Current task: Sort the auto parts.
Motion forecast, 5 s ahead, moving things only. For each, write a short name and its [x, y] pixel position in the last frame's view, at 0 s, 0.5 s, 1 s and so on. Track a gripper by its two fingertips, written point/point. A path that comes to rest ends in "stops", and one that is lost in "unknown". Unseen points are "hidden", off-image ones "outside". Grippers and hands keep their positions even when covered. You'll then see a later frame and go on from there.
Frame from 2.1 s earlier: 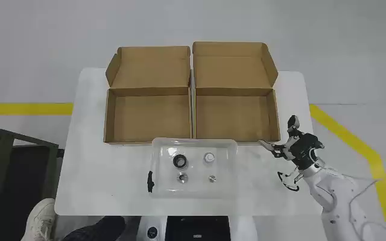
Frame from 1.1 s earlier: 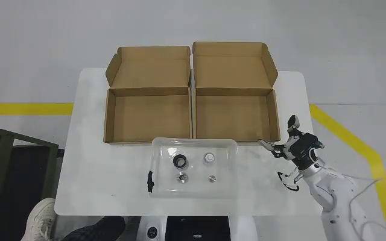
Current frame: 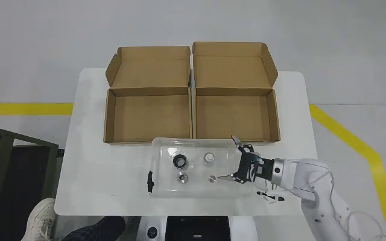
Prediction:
white spray bottle: [209, 159] [209, 159] [209, 159] [208, 159] [207, 160] [206, 156] [220, 139] [231, 125] [224, 117] [218, 110] [214, 105]
robot's right gripper: [218, 180]/[229, 137] [210, 184]/[217, 143] [206, 178]/[211, 148] [204, 168]/[207, 151] [202, 166]/[204, 154] [203, 162]/[205, 149] [220, 143]/[222, 130] [238, 129]/[240, 117] [234, 124]/[238, 113] [216, 114]/[222, 105] [207, 103]/[214, 95]

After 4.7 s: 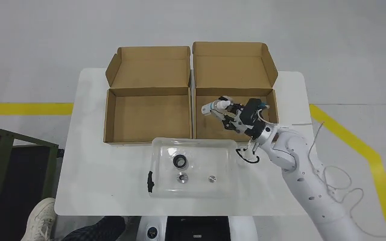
robot's right gripper: [211, 109]/[218, 100] [207, 102]/[214, 93] [206, 102]/[213, 94] [202, 108]/[218, 89] [202, 121]/[224, 90] [205, 154]/[222, 115] [211, 180]/[223, 138] [211, 192]/[218, 150] [209, 193]/[213, 153] [209, 188]/[211, 157] [209, 185]/[209, 165]

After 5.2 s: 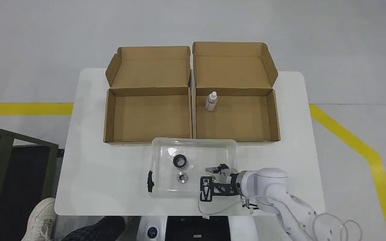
small silver-capped vial: [212, 179] [208, 175] [205, 170] [212, 157] [218, 146] [224, 140] [229, 133] [230, 123] [228, 116] hidden hidden
robot's right gripper: [209, 185]/[209, 167] [205, 179]/[205, 174] [198, 174]/[198, 169] [201, 158]/[202, 152] [217, 147]/[218, 141] [226, 141]/[227, 135] [228, 135]/[230, 129] [222, 125]/[225, 120] [220, 116]/[223, 112] [219, 116]/[222, 112] [217, 118]/[220, 112]

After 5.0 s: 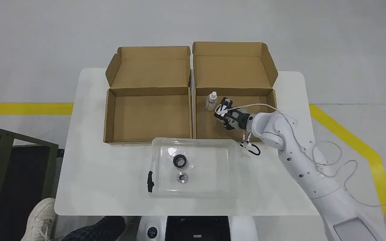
black cylindrical sleeve: [180, 161] [180, 161] [180, 161] [180, 161] [180, 161] [180, 161] [179, 161] [177, 160] [177, 159] [179, 157] [188, 149]
robot's right gripper: [217, 118]/[220, 112] [213, 121]/[222, 106] [207, 135]/[215, 116] [191, 160]/[195, 139] [184, 169]/[187, 147] [181, 171]/[183, 149] [178, 172]/[180, 147] [175, 170]/[176, 150] [172, 169]/[173, 152] [174, 168]/[175, 149] [185, 160]/[187, 140]

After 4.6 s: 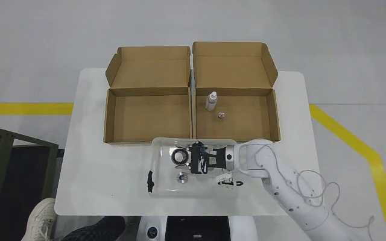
black cylindrical sleeve: [180, 157] [190, 148] [199, 139] [209, 130] [204, 126] [200, 122] [193, 117] [183, 111] [174, 104] stops
robot's right gripper: [176, 167]/[177, 148] [188, 158]/[191, 137] [199, 148]/[203, 127] [204, 139]/[208, 119] [204, 139]/[208, 119] [200, 135]/[205, 116] [182, 128]/[188, 110] [169, 119]/[176, 104] [165, 112]/[173, 97] [166, 109]/[174, 96] [167, 114]/[175, 101]

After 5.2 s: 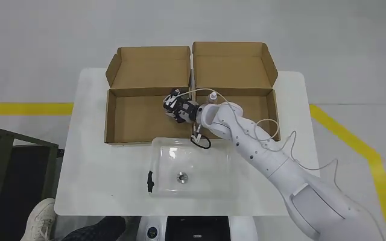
silver metal bushing: [182, 178] [182, 178] [182, 178] [182, 178] [182, 178] [182, 178] [182, 177] [180, 174] [177, 169] [180, 159] [184, 148]
robot's right gripper: [166, 115]/[175, 99] [156, 121]/[169, 94] [162, 156]/[172, 113] [179, 181]/[181, 136] [183, 192]/[182, 149] [183, 190]/[181, 153] [183, 186]/[181, 155] [177, 180]/[176, 166] [173, 175]/[172, 163] [175, 168]/[175, 154] [182, 153]/[183, 139]

